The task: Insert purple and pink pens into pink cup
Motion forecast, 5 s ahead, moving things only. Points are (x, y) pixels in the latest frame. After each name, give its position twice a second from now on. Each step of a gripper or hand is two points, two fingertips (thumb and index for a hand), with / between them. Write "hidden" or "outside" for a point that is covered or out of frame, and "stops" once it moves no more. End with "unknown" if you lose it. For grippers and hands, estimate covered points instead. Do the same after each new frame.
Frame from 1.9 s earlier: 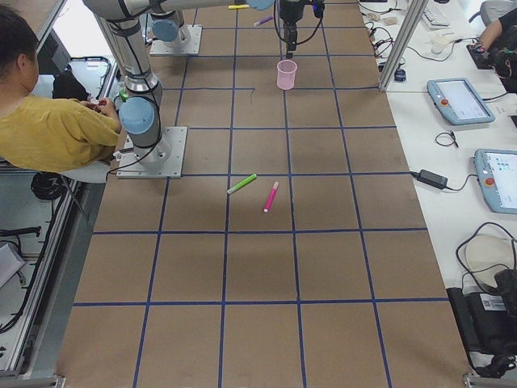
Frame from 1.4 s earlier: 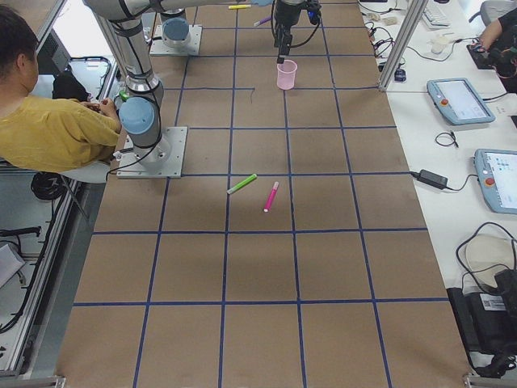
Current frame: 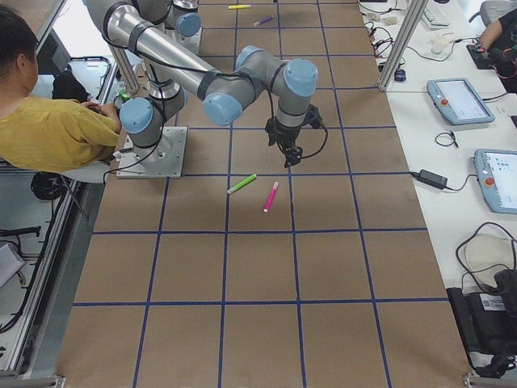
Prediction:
purple pen: (263, 21) (263, 21) (263, 21) (264, 20) (266, 18) (268, 16) (269, 13) (269, 11) (270, 9) (270, 6) hidden
hand on the left: (95, 104)/(101, 108) (92, 101)/(100, 106) (94, 102)/(100, 106) (94, 102)/(100, 106) (92, 100)/(99, 105) (90, 97)/(97, 103) (84, 91)/(93, 95) (72, 83)/(80, 88) (59, 75)/(66, 81) (30, 64)/(35, 71) (21, 65)/(26, 69)
hand on the right: (99, 108)/(103, 103) (99, 106)/(103, 101) (100, 106)/(104, 101) (100, 106)/(103, 101) (99, 106)/(101, 101) (98, 105)/(99, 100) (98, 104)/(99, 100) (104, 96)/(107, 91) (110, 89)/(114, 83) (119, 94)/(122, 88) outside
robot's left gripper: (266, 6)/(275, 10) (267, 12)/(277, 16) (267, 16)/(276, 19) (268, 18)/(273, 20) (268, 18)/(270, 19) (272, 12)/(274, 13) (274, 9)/(275, 10) (275, 8)/(277, 9) (275, 6)/(277, 7) (276, 2)/(278, 3) outside
robot's right gripper: (266, 163)/(284, 181) (263, 190)/(284, 202) (261, 204)/(284, 209) (258, 198)/(279, 201) (260, 197)/(281, 199) (261, 198)/(280, 199) (263, 199)/(278, 200) (268, 199)/(273, 200) (273, 196)/(277, 196) (289, 159)/(293, 159) (292, 104)/(296, 104)

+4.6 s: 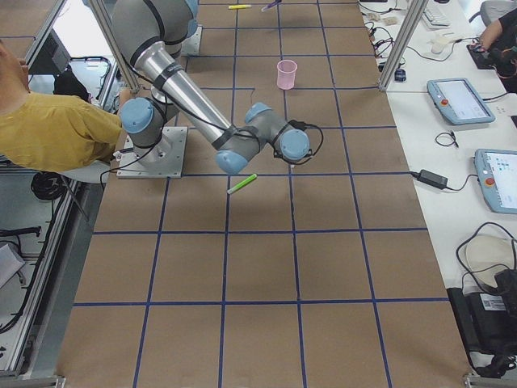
pink pen: hidden hidden hidden (293, 59) (288, 63) (285, 69) (286, 72) stops
hand on the left: (22, 61)/(27, 68) (20, 66)/(26, 69) (19, 71)/(26, 70) (18, 76)/(26, 71) outside outside outside outside outside outside outside
hand on the right: (121, 95)/(124, 90) outside outside outside outside (12, 45)/(10, 34) (24, 53)/(23, 44) (36, 60)/(34, 53) outside outside outside
robot's left gripper: (277, 1)/(278, 2) outside outside outside outside outside outside outside (296, 5)/(298, 5) (297, 20)/(300, 21) (291, 30)/(294, 31)
robot's right gripper: (291, 143)/(296, 143) (292, 92)/(296, 92) (292, 69)/(296, 69) (293, 62)/(297, 62) (286, 64)/(290, 64) (281, 67)/(285, 67) (277, 68)/(289, 68) (280, 62)/(300, 61) (292, 60)/(311, 65) (286, 48)/(297, 60) (282, 41)/(287, 55)

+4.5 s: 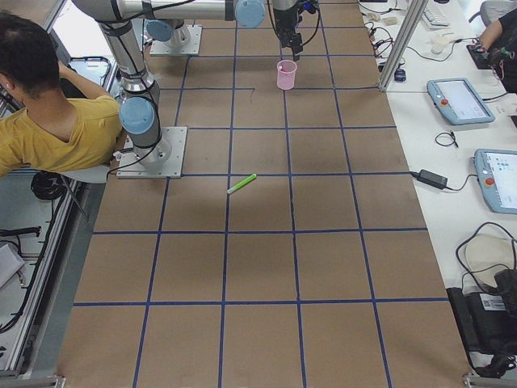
purple pen: hidden hidden hidden (291, 55) (289, 57) (287, 59) (286, 60) (287, 61) (287, 64) (287, 69) (287, 69)
green-handled reacher tool: hidden hidden hidden (50, 48) (40, 41) (30, 33) (20, 29) (12, 30) (9, 36) (10, 49) (9, 51)
hand on the right: outside outside outside (48, 49)/(53, 44) (39, 42)/(45, 36) (30, 34)/(36, 28) (20, 29)/(26, 22) (9, 31)/(13, 24) (2, 35)/(5, 28) (2, 43)/(0, 36) (2, 45)/(0, 38)
robot's left gripper: (297, 20)/(300, 21) (291, 30)/(294, 31) (292, 38)/(295, 39) (294, 42)/(296, 43) (292, 44)/(294, 45) (291, 44)/(293, 45) (290, 45)/(293, 46) (291, 47)/(293, 48) (290, 49)/(293, 50) (289, 48)/(295, 50) (292, 25)/(304, 31)
robot's right gripper: (286, 48)/(297, 60) (282, 41)/(287, 55) stops

